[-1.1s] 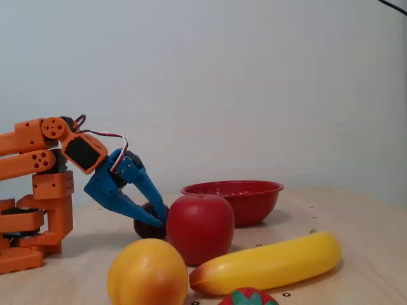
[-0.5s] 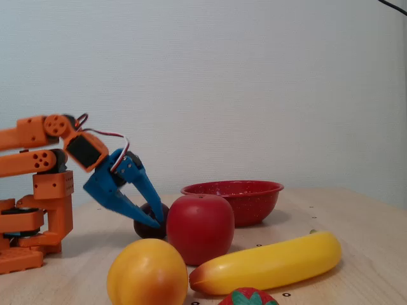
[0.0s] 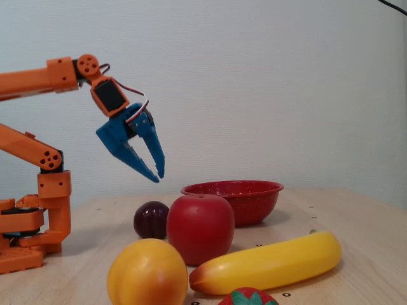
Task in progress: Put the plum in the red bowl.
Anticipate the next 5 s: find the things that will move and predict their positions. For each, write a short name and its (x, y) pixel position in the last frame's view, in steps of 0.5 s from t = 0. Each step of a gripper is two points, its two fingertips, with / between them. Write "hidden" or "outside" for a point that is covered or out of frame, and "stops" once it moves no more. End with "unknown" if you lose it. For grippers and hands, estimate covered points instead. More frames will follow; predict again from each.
dark purple plum: (153, 220) (153, 220) (153, 220) (153, 221) (154, 221) (156, 221) (157, 222) (172, 188) (196, 132) (222, 153) (231, 174)
blue robot gripper: (158, 182)/(162, 177) (142, 187)/(166, 185) (127, 197)/(170, 196) (134, 211)/(183, 206) (137, 219)/(186, 210) (137, 224)/(184, 217) (137, 230)/(183, 223) (154, 201)/(197, 190) (183, 149)/(221, 130) (211, 172)/(246, 150) (215, 183)/(253, 160)

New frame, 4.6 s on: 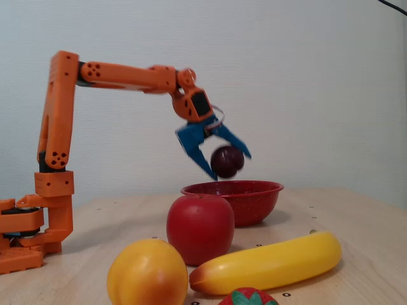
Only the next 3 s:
dark purple plum: (227, 161) (232, 177) (238, 192) (230, 202) (224, 204) (248, 202) (245, 200)
blue robot gripper: (216, 180)/(251, 158) (214, 183)/(253, 160) (213, 187)/(255, 162) (214, 164)/(244, 146) (200, 137)/(206, 131) (164, 167)/(167, 162) (149, 222)/(152, 217)

